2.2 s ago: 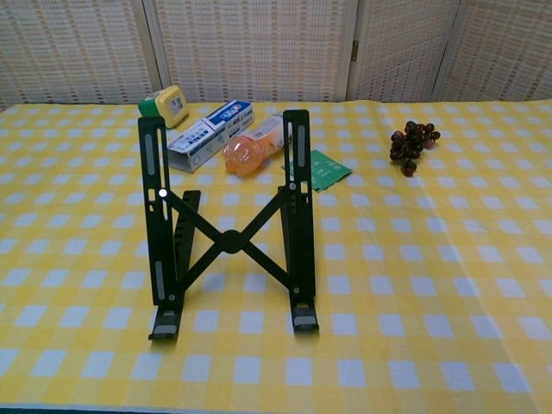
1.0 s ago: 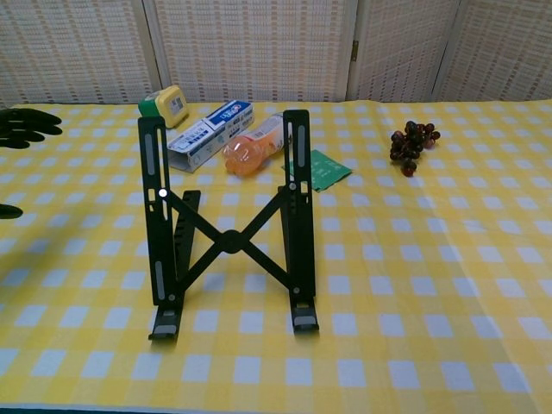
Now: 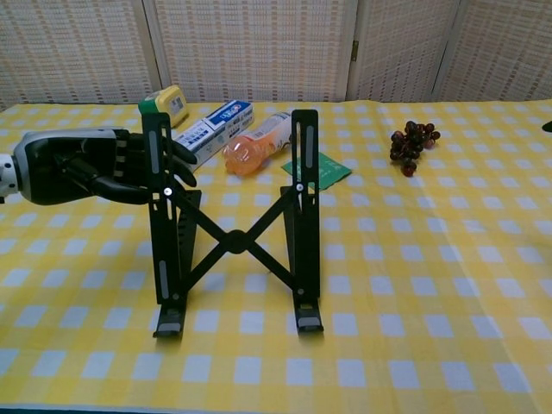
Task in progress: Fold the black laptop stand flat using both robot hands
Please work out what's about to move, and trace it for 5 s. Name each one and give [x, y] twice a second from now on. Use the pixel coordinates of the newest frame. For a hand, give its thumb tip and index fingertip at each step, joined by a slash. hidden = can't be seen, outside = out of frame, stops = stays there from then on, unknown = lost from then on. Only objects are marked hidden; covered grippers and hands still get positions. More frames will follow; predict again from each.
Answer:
black folding laptop stand: [235, 229] [232, 233] [221, 243] [216, 248] [207, 260] [206, 267] [206, 269] [207, 273] stops
left robot hand: [155, 198]/[196, 161] [131, 201]/[173, 169] [93, 222]/[144, 185] [76, 235]/[130, 195] [85, 229]/[131, 194] [89, 224]/[135, 191] [92, 221]/[139, 189] [98, 221]/[143, 186] [101, 227]/[146, 197] [94, 260]/[153, 211] [102, 292]/[155, 238]
right robot hand: [550, 223]/[543, 128] [470, 224]/[421, 139] [371, 207]/[329, 132] [309, 212]/[271, 144] [305, 246]/[257, 180] [312, 259]/[263, 198] [328, 268]/[273, 216] [335, 279]/[280, 235] [338, 284]/[284, 233] [347, 243]/[284, 172] [356, 198]/[292, 124]

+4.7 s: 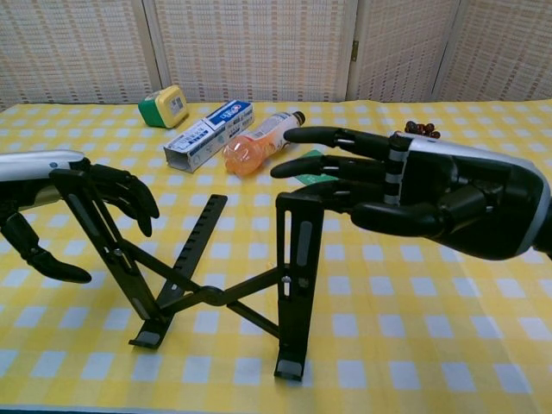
black folding laptop stand: [209, 274] [209, 274] [209, 274] [209, 274] [209, 274] [208, 276] [214, 275] [216, 274] [216, 267] [226, 267] [236, 273]
left robot hand: [90, 279]/[157, 216] [110, 300]/[153, 253] [134, 308]/[161, 271] [139, 308]/[164, 272] [137, 303]/[160, 270] [137, 304]/[160, 273] [136, 301]/[160, 276] [125, 298]/[163, 263] [106, 277]/[151, 229] [96, 256]/[143, 203] [100, 232]/[145, 181]
right robot hand: [352, 215]/[284, 135] [358, 186]/[298, 117] [362, 180]/[307, 116] [366, 182]/[311, 118] [367, 185]/[312, 123] [367, 192]/[312, 128] [364, 216]/[309, 143] [333, 259]/[281, 170] [279, 252]/[246, 166] [281, 191]/[272, 124] [322, 139]/[321, 77]

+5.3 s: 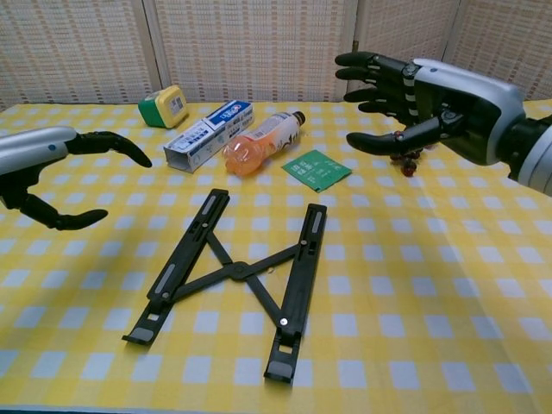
left robot hand: [107, 212]/[151, 166] [151, 219]/[205, 150] [167, 226]/[218, 157] [179, 234]/[226, 165] [179, 235]/[224, 166] [183, 236]/[225, 170] [192, 241]/[233, 177] [209, 252]/[251, 184] [196, 236]/[235, 159] [171, 217]/[206, 137] [158, 211]/[190, 132]
right robot hand: [347, 138]/[336, 59] [369, 223]/[312, 142] [338, 273]/[312, 237] [328, 295]/[306, 263] [326, 301]/[305, 274] [313, 300]/[292, 275] [301, 295]/[280, 272] [282, 290]/[260, 266] [279, 290]/[218, 235] [284, 303]/[191, 248] [282, 303]/[189, 265]

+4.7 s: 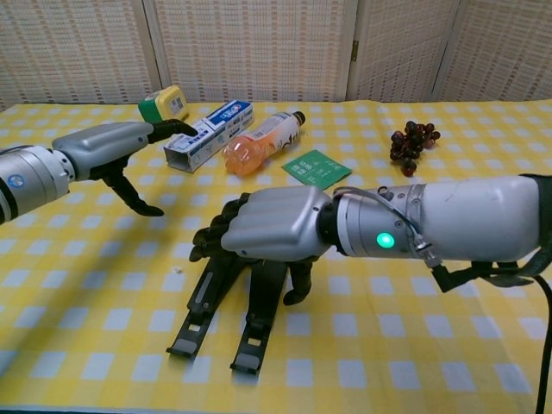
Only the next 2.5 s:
left robot hand: [163, 213]/[197, 134] [154, 210]/[186, 131] [155, 211]/[187, 131] [154, 205]/[184, 123] [92, 174]/[120, 90] outside
right robot hand: [285, 302]/[191, 260] [279, 304]/[188, 268] [279, 302]/[192, 267] [273, 294]/[213, 269] [342, 229]/[271, 152] [549, 189]/[503, 83]

